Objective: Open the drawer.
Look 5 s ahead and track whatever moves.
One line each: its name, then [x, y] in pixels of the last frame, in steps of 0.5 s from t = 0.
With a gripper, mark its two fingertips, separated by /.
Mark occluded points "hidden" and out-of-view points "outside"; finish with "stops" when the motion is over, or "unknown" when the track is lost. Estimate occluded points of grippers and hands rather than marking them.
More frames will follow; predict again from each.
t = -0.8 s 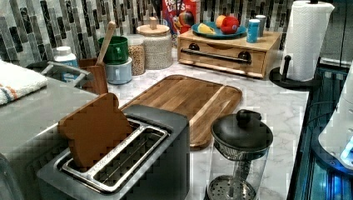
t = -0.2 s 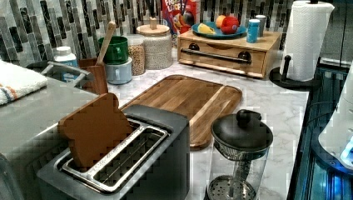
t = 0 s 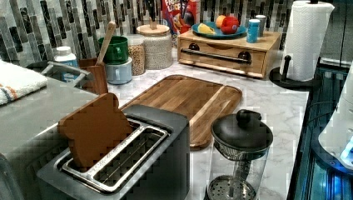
wooden drawer with black handle: [228, 51] [228, 51] [228, 51] [228, 51] [228, 51] [228, 51] [228, 51] [228, 51] [228, 51] [225, 53] [220, 57]
black robot gripper: [153, 21]/[182, 15] [164, 29]/[182, 22] [177, 36]/[188, 27] [192, 39]/[200, 31] [205, 42]/[215, 33] [204, 52]/[214, 43] [206, 66]/[215, 55] [204, 65]/[215, 55] [202, 64]/[215, 55] [196, 67]/[211, 58] [186, 72]/[204, 64]

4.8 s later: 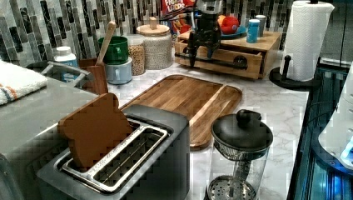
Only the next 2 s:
wooden drawer with black handle: [224, 54] [214, 62] [208, 66] stops
black robot gripper: [192, 68]/[209, 60] [177, 79]/[196, 70] [168, 86]/[189, 76] stops

